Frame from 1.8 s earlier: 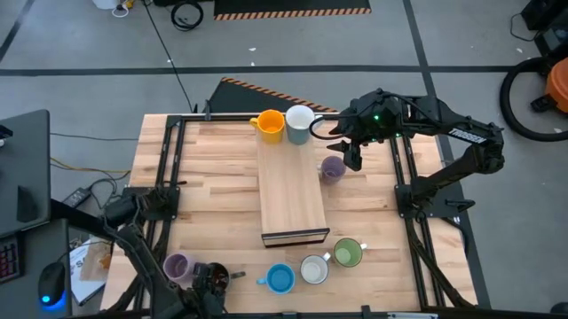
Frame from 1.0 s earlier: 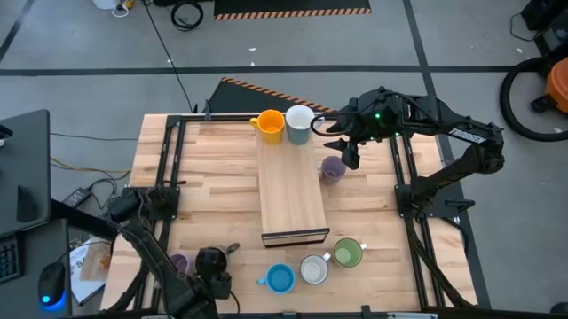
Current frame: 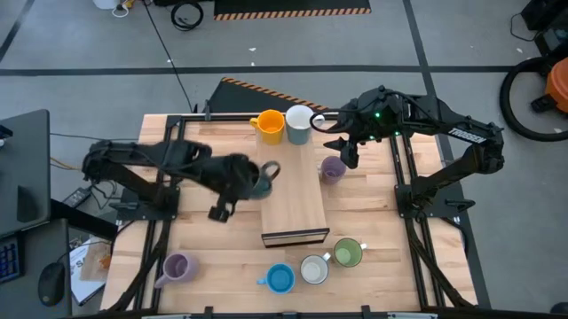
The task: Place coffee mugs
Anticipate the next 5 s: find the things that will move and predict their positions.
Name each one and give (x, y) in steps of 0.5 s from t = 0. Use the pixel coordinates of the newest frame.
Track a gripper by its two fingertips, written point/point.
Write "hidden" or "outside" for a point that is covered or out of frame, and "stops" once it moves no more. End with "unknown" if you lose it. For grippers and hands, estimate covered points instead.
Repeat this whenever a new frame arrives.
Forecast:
dark gray mug: (258, 183) (276, 172) (285, 166) (286, 166) (287, 165) (289, 164) (289, 161) (289, 158) (297, 155) (298, 155) (299, 150)
robot's left gripper: (249, 197)/(248, 200) (270, 182)/(269, 185) (275, 179)/(273, 182) (277, 179)/(275, 181) (278, 177)/(277, 179) (279, 172)/(277, 177) (273, 162)/(272, 170) (276, 150)/(278, 158) (290, 146)/(291, 155) (291, 141)/(293, 149) (291, 142)/(293, 150)
robot's right gripper: (323, 145)/(326, 133) (324, 145)/(327, 134) (302, 158)/(304, 147) (295, 160)/(295, 149) (294, 160)/(294, 153) (296, 159)/(296, 155) (296, 156)/(296, 152) (302, 150)/(302, 147) (311, 152)/(311, 148) (313, 151)/(314, 148) (315, 152)/(316, 147)

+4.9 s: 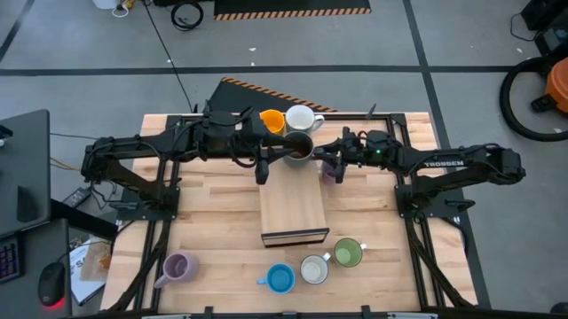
robot's left gripper: (291, 142)/(293, 150) (289, 145)/(291, 153) (283, 155)/(284, 163) (291, 157)/(291, 166) (284, 186)/(283, 194) (273, 190)/(273, 197) (265, 173)/(268, 180) (274, 161)/(277, 167) (284, 159)/(287, 166) (288, 159)/(291, 166) (274, 169)/(277, 176)
robot's right gripper: (314, 152)/(316, 147) (317, 151)/(319, 145) (317, 155)/(319, 148) (317, 153)/(321, 142) (327, 157)/(331, 146) (336, 167)/(340, 156) (330, 162)/(333, 150) (327, 160)/(330, 148) (325, 161)/(327, 149) (325, 159)/(328, 147) (324, 155)/(327, 142)

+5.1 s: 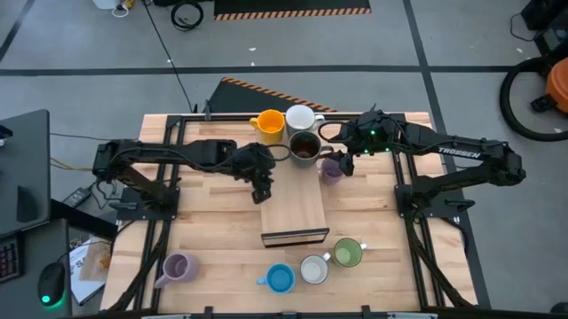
blue mug: (280, 279) (280, 279) (280, 279) (280, 279) (280, 279) (280, 279) (279, 278) (273, 277) (264, 276) (243, 258) (234, 207)
robot's left gripper: (272, 174)/(274, 181) (246, 218)/(248, 223) (212, 258)/(212, 266) (241, 275)/(241, 283) (272, 277)/(272, 285) (272, 286)/(269, 295) (273, 283)/(269, 294) (273, 284)/(270, 289) (268, 289)/(268, 291) (242, 276)/(242, 278) (232, 223)/(232, 225)
robot's right gripper: (324, 155)/(327, 142) (323, 142)/(326, 127) (328, 119)/(333, 102) stops

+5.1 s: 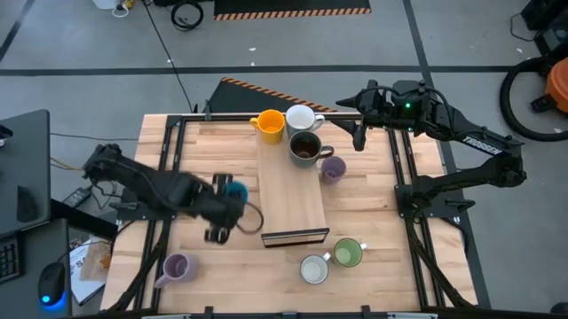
blue mug: (233, 196) (254, 152) (266, 148) stops
robot's left gripper: (235, 210)/(235, 212) (254, 165)/(254, 167) (263, 159)/(262, 161) (265, 163)/(264, 165) (264, 159)/(263, 161) (266, 158)/(263, 162) (268, 154)/(265, 160) (256, 153)/(256, 160) (240, 161)/(241, 167) stops
robot's right gripper: (330, 120)/(336, 104) (330, 119)/(336, 104) (331, 117)/(337, 103) (330, 114)/(337, 101) (330, 113)/(337, 101) (327, 114)/(334, 102) (329, 128)/(334, 116) (330, 150)/(335, 138) (322, 156)/(326, 144) (318, 155)/(322, 142) (317, 150)/(321, 138)

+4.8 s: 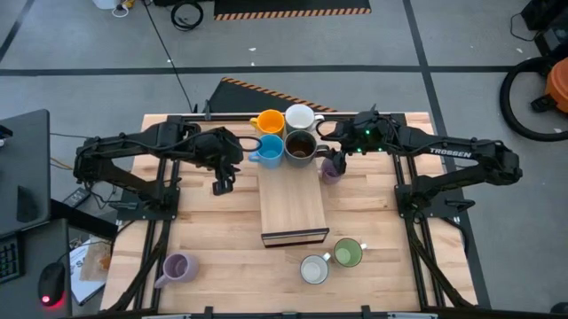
small purple mug: (332, 170) (332, 170) (332, 170) (332, 170) (332, 170) (332, 170) (335, 170) (340, 171) (339, 173) (338, 175) (322, 185)
robot's left gripper: (239, 164)/(240, 170) (245, 165)/(246, 171) (252, 166)/(253, 172) (252, 166)/(253, 172) (252, 166)/(253, 173) (253, 166)/(253, 173) (254, 166)/(255, 173) (254, 166)/(255, 173) (258, 177)/(258, 183) (279, 179)/(279, 188) (294, 178)/(296, 190)
robot's right gripper: (316, 152)/(320, 139) (320, 147)/(324, 134) (341, 161)/(346, 148) (337, 179)/(339, 167) (334, 182)/(336, 170) (336, 182)/(336, 173) (335, 186)/(335, 178) (336, 185)/(335, 183) (340, 185)/(340, 184) (345, 189)/(345, 188) (328, 204)/(327, 202)

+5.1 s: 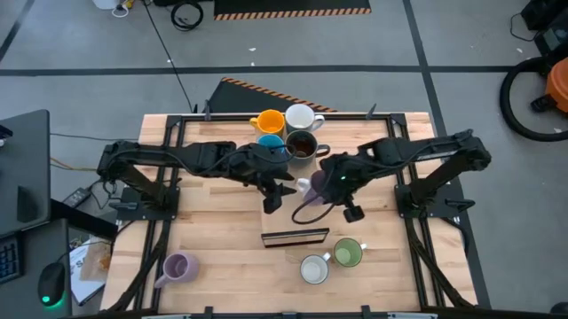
small purple mug: (318, 188) (311, 188) (308, 186) (307, 186) (304, 185) (299, 183) (293, 181) (288, 180) (282, 179) stops
robot's left gripper: (294, 178)/(296, 190) (285, 182)/(287, 194) (285, 181)/(286, 193) (284, 182)/(285, 194) (280, 181)/(282, 193) (280, 183)/(281, 195) (280, 181)/(281, 193) (276, 182)/(278, 194) (260, 180)/(262, 192) (252, 181)/(254, 192) (255, 176)/(259, 187)
robot's right gripper: (324, 205)/(323, 203) (317, 203)/(316, 200) (313, 201)/(309, 193) (318, 191)/(315, 181) (336, 185)/(336, 174) (325, 200)/(326, 190) (309, 192)/(310, 184) (301, 186)/(303, 178) (296, 187)/(298, 179) (295, 190)/(296, 182) (296, 192)/(298, 184)

